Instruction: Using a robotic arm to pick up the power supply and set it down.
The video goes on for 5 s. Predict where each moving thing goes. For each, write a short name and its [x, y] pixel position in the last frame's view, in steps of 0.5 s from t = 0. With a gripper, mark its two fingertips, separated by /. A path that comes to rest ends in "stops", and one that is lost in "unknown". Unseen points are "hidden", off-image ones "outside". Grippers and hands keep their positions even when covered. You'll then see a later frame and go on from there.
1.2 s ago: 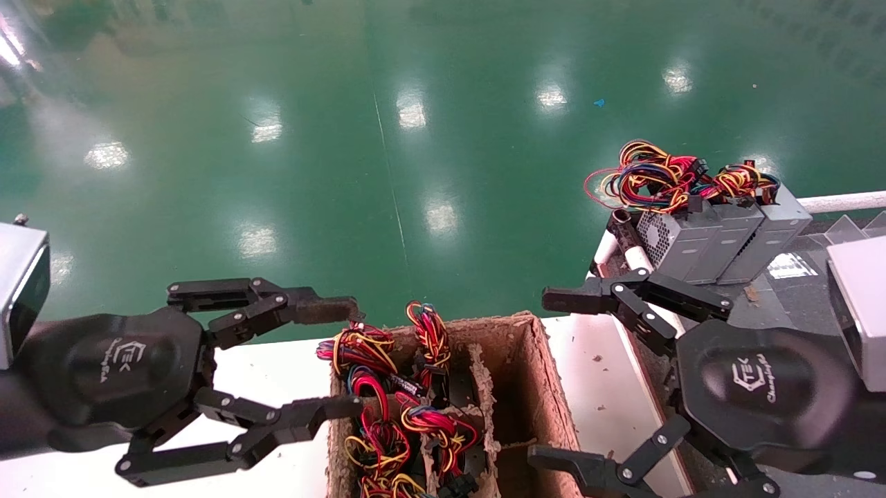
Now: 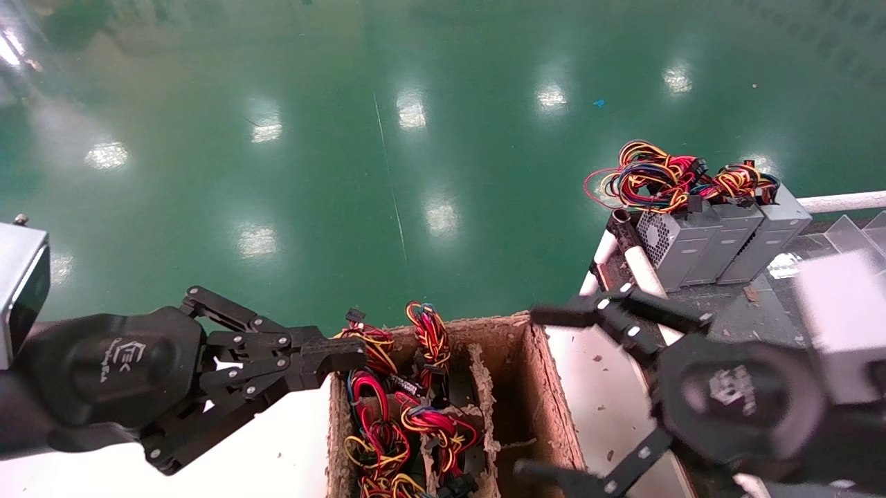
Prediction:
grey power supply with coloured cables: hidden hidden hidden hidden hidden hidden hidden hidden hidden [650, 273] [770, 268]
robot's left gripper: [368, 358]/[368, 350] [368, 368]/[366, 340] [361, 400]/[357, 313] [348, 430]/[343, 294] [342, 440]/[337, 288] stops
robot's right gripper: [539, 483]/[542, 362] outside/[484, 444] outside outside outside outside outside outside/[394, 488] [527, 332]/[528, 321] [707, 187]/[711, 178] [868, 158]/[875, 151]

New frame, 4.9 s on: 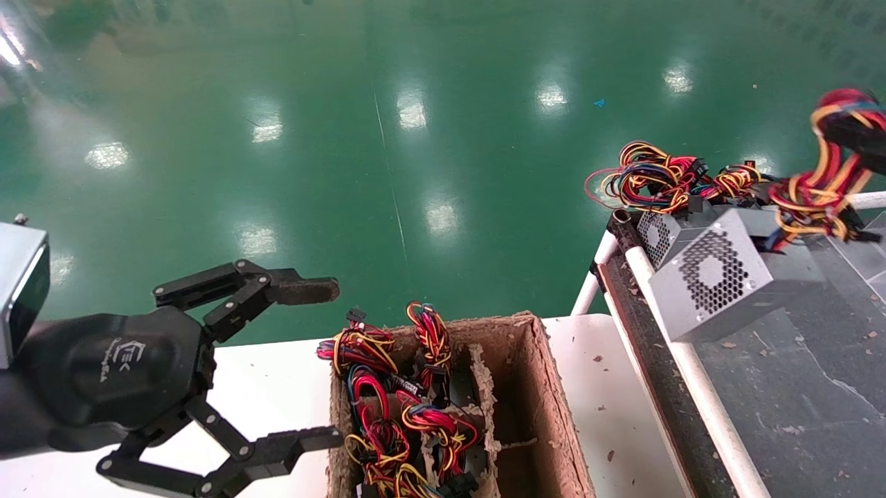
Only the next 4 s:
grey power supply with coloured cables: [756, 257] [826, 310] [777, 285] [734, 265] [711, 264] [705, 271] stops
robot's right gripper: [836, 158]/[842, 151] outside [855, 193]/[861, 188] [782, 171]/[787, 167] [742, 173]/[746, 168] [729, 182]/[735, 176] [718, 193]/[734, 174] [678, 224]/[706, 178] [637, 271]/[665, 202]

